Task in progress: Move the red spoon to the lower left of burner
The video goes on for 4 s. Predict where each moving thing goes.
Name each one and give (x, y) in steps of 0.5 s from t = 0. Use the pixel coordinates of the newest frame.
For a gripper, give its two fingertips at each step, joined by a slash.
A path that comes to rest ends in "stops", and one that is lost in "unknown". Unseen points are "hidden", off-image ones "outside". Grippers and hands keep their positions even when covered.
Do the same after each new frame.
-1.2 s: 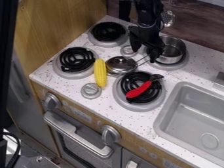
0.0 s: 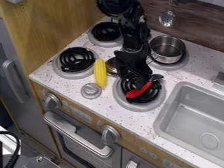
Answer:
red-handled spoon: (145, 87) (145, 87) (144, 86) (142, 81) (128, 56) (105, 48) (75, 51) (75, 51) (77, 49)
robot gripper: (121, 78)/(139, 89) (122, 89)/(141, 100) (126, 91)/(140, 100) (127, 87)/(136, 94) (114, 63)/(122, 69) (92, 55)/(100, 60) (63, 58)/(71, 62) (60, 57)/(72, 63) (58, 52)/(76, 59)

